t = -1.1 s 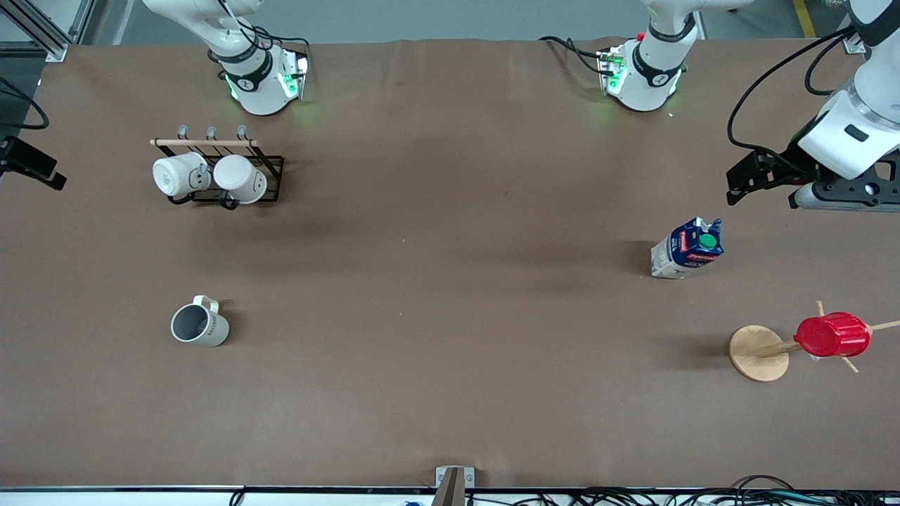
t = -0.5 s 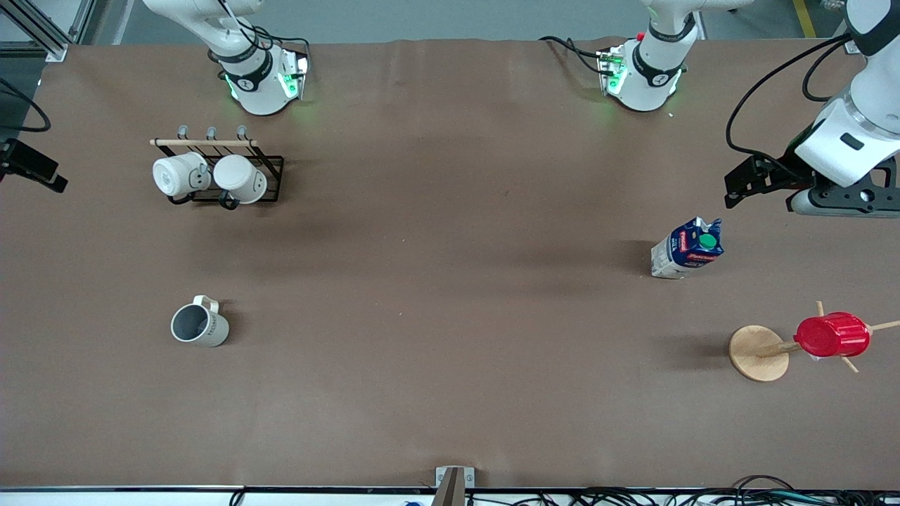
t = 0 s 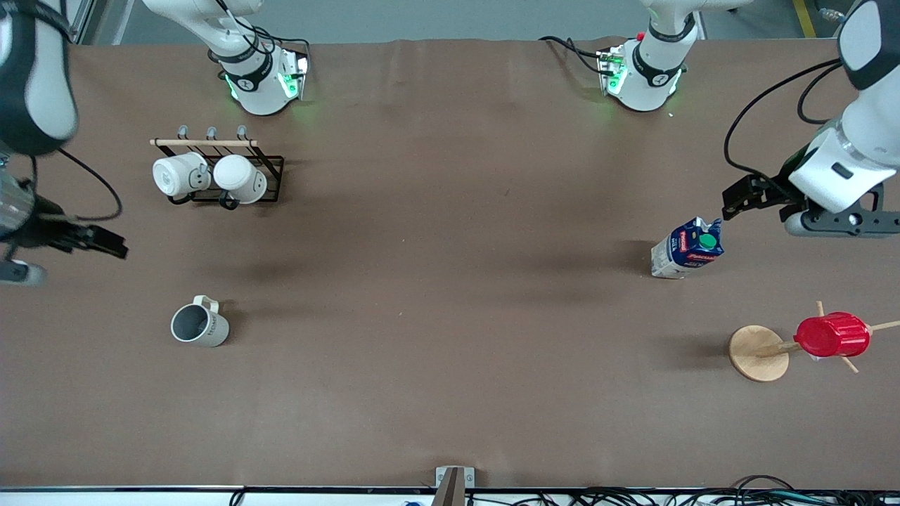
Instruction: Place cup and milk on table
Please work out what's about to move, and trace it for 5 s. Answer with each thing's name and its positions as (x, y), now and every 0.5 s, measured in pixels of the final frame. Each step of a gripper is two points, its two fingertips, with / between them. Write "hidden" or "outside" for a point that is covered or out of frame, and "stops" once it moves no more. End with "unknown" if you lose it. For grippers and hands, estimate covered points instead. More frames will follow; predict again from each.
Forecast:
grey mug: (200, 322) (200, 322) (200, 322) (200, 322) (219, 317) (243, 310) (343, 284) (416, 258) (445, 261) stops
blue and white milk carton: (686, 249) (686, 249) (686, 249) (686, 249) (686, 249) (686, 249) (685, 250) (669, 260) (605, 276) (532, 267) (500, 262)
robot's left gripper: (726, 216)/(779, 218) (707, 248)/(753, 248) (691, 250)/(732, 250) (683, 245)/(723, 245) (693, 243)/(733, 243) (688, 241)/(726, 241) (693, 242)/(714, 243) (683, 249)/(701, 251) (614, 264)/(634, 266) (526, 250)/(545, 252) (497, 247)/(515, 248)
robot's right gripper: (73, 246)/(122, 252) (125, 312)/(169, 313) (159, 331)/(199, 330) (163, 333)/(196, 331) (180, 335)/(183, 335) (202, 323)/(204, 323) (324, 289)/(327, 289) (398, 260)/(400, 260) (427, 264)/(429, 264) (420, 265)/(441, 267) (342, 270)/(385, 282)

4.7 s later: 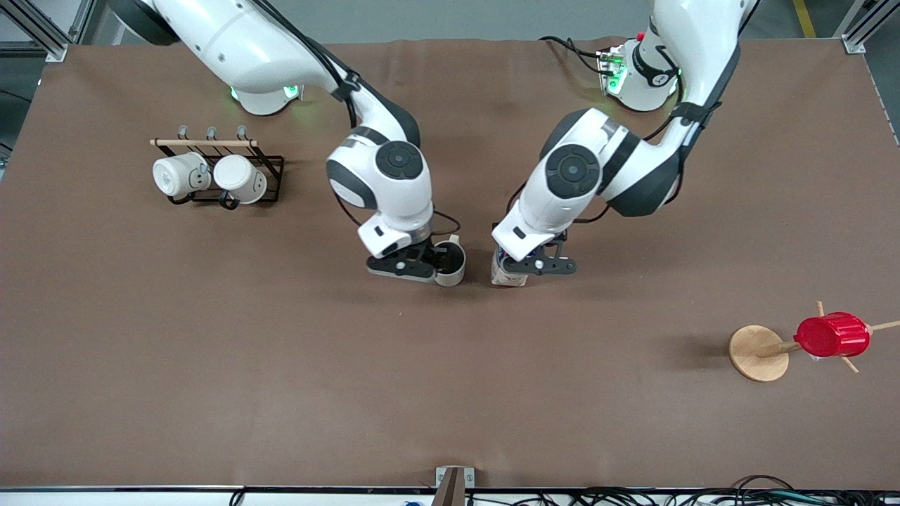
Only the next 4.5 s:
blue and white milk carton: (510, 260) (491, 264) stops
robot's left gripper: (510, 245)/(529, 246) (488, 251)/(507, 252) (479, 252)/(509, 254) (477, 256)/(520, 258) (529, 270)/(575, 268) (587, 252)/(638, 252) (632, 232)/(688, 234) (680, 210)/(739, 213) (710, 189)/(772, 192) (713, 186)/(774, 189)
robot's right gripper: (399, 267)/(434, 273) (287, 267)/(333, 281) (83, 235)/(136, 251) (13, 186)/(72, 197) (17, 188)/(76, 199) (19, 188)/(78, 198) stops

